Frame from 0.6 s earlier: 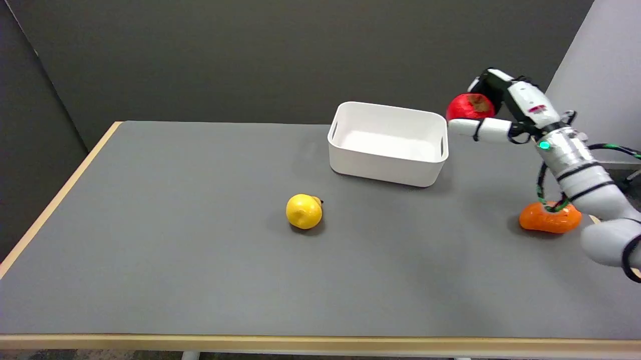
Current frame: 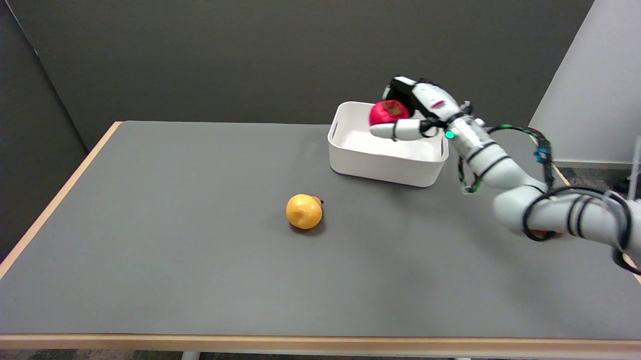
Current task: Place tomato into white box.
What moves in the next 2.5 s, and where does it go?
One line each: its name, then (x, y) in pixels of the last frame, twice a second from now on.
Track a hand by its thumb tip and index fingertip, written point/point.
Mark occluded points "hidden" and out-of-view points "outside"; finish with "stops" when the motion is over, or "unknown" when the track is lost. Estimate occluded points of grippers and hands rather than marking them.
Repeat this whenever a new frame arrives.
red tomato: (390, 117) (378, 103) (394, 103) (422, 143) (422, 148) (423, 151)
white five-fingered robot hand: (373, 130)/(385, 97) (361, 117)/(373, 85) (378, 117)/(387, 87) (395, 106)/(394, 77) (440, 111)/(440, 83) (467, 114)/(468, 86)

